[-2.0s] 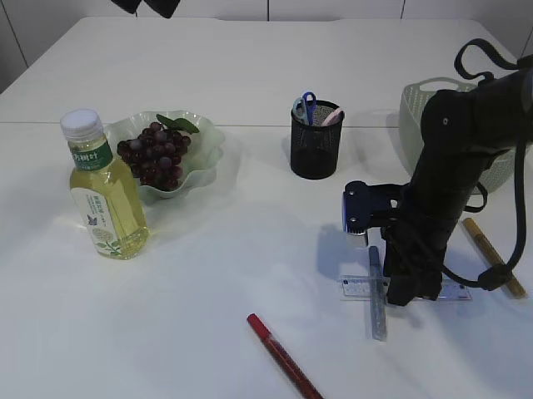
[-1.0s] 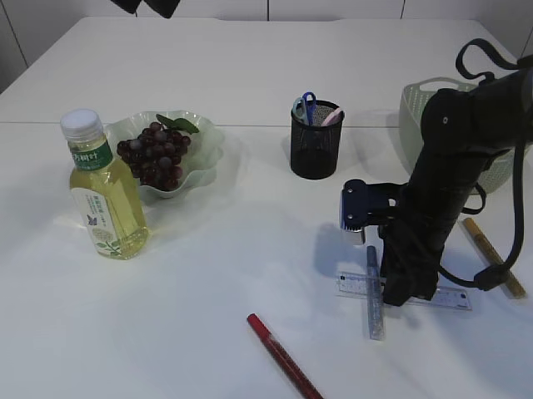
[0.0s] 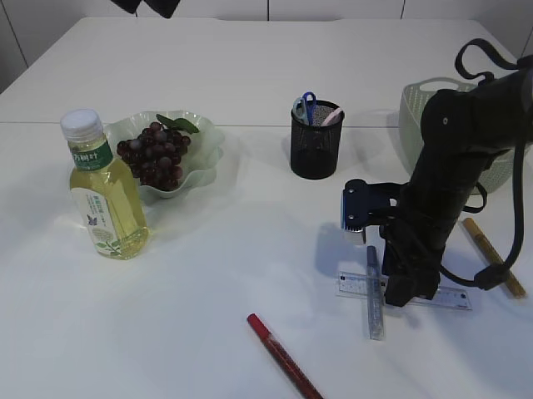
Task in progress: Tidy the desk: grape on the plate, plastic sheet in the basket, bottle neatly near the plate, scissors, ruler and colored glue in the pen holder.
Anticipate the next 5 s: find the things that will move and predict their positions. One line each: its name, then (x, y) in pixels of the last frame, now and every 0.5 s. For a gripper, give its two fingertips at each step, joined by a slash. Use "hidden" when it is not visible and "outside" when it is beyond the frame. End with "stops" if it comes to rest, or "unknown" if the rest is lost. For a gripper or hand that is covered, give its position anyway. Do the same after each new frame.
clear plastic ruler: (404, 291) (403, 289) (403, 289) (404, 290) (405, 290) (395, 257) (374, 210) (378, 200) (393, 203) (375, 123) (361, 53)
robot's right gripper: (395, 304)/(390, 278) (394, 302)/(389, 276) (392, 302)/(388, 276) (391, 303)/(387, 279) (396, 311)/(393, 293) (379, 263)/(383, 249) (351, 203)/(368, 199) (356, 193)/(377, 191) (367, 186)/(388, 184) (361, 117)/(381, 113) (349, 49)/(369, 47)

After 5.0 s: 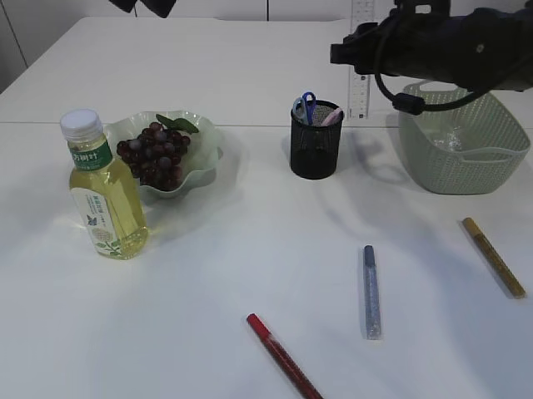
clear plastic ruler: (361, 53) (332, 51) (310, 54) (309, 67) (310, 80) (314, 118) stops
robot's left gripper: outside/(164, 2) outside outside outside outside outside outside outside/(155, 0) outside/(159, 1) outside/(161, 1) (149, 16)/(178, 19)
robot's right gripper: (349, 49)/(369, 47) (310, 21)/(330, 18) (301, 43)/(319, 39) (299, 56)/(317, 51) (298, 62)/(317, 57) (299, 73)/(322, 66) (326, 34)/(355, 29) (410, 75)/(449, 72) (483, 149)/(522, 147) (512, 239)/outside (504, 248)/(529, 251)

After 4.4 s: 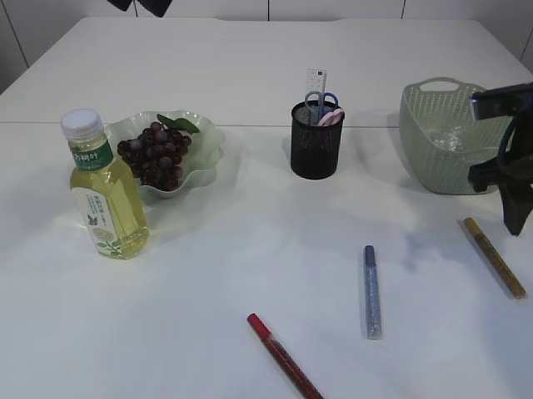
gold glitter glue pen: (494, 258) (494, 258) (494, 258) (494, 258) (494, 258) (494, 258) (494, 258) (494, 256) (494, 245) (492, 231) (496, 265)
robot's left gripper: outside/(160, 1) (147, 14)/(176, 18) (149, 16)/(178, 19) (150, 16)/(179, 20) (149, 23)/(178, 27) (145, 21)/(174, 26) stops
robot's right gripper: (516, 227)/outside (513, 247)/outside (494, 222)/(516, 223) (490, 231)/(515, 231) (486, 240)/(510, 238) (480, 254)/(504, 252) (480, 258)/(503, 256) (484, 259)/(501, 257) (487, 260)/(498, 259) (485, 234)/(496, 234) (489, 268)/(501, 269)

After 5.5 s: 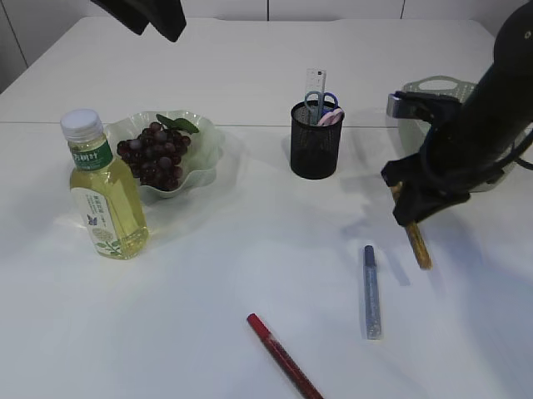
gold glitter glue pen: (411, 223) (378, 115) (370, 19) (329, 30) (328, 57) (328, 59) (326, 67) (319, 91) (311, 116) (306, 130) (305, 130)
robot's right gripper: (404, 224)/(414, 223) (369, 117)/(379, 116) (367, 17)/(377, 17) (326, 37)/(336, 35) (323, 58)/(333, 56) (323, 63)/(332, 61) (322, 63)/(331, 60) (310, 64)/(323, 61) (290, 85)/(310, 81) (303, 141)/(323, 137) (364, 160)/(390, 156)

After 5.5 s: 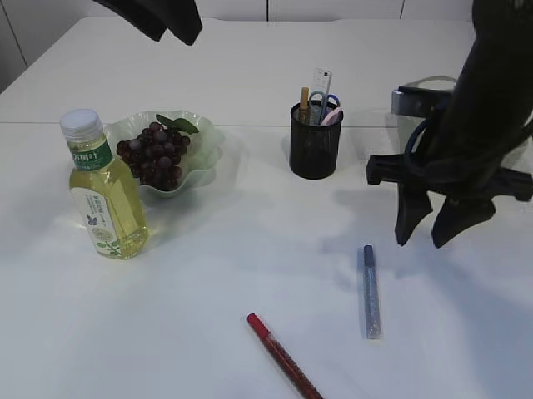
robot's right gripper: (401, 237)/(435, 240) (370, 262)/(401, 266) (368, 258)/(398, 261) (357, 239)/(385, 243) (357, 278)/(386, 282) (352, 286)/(380, 291) (352, 295)/(381, 299) (353, 295)/(381, 299) (358, 296)/(378, 299) (362, 297)/(374, 299) (369, 306)/(380, 306)

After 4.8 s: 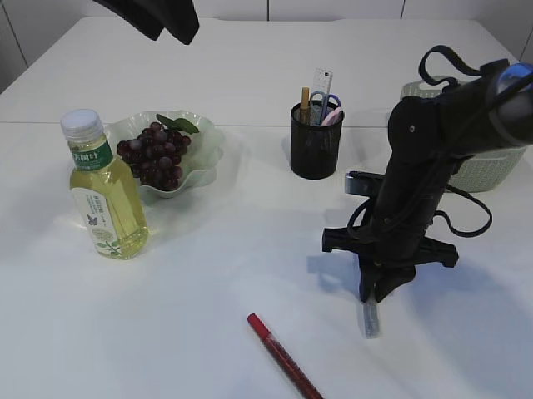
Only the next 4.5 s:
silver glitter glue pen: (367, 292) (373, 278) (378, 264) (377, 234) (349, 138) (322, 43) (306, 53) (309, 64) (314, 102) (316, 132)
robot's left gripper: (161, 26)/(188, 29) (161, 27)/(188, 29) (164, 27)/(190, 30) (161, 26)/(186, 29) (161, 26)/(186, 29) (155, 24)/(178, 28) (152, 23)/(176, 27) stops
robot's right gripper: (363, 297)/(374, 298) (377, 316)/(387, 314) (382, 320)/(391, 317) (372, 235)/(382, 232) (347, 127)/(356, 125) (321, 34)/(331, 32) (302, 59)/(311, 57) (310, 67)/(318, 65) (309, 79)/(319, 76) (305, 90)/(326, 84)

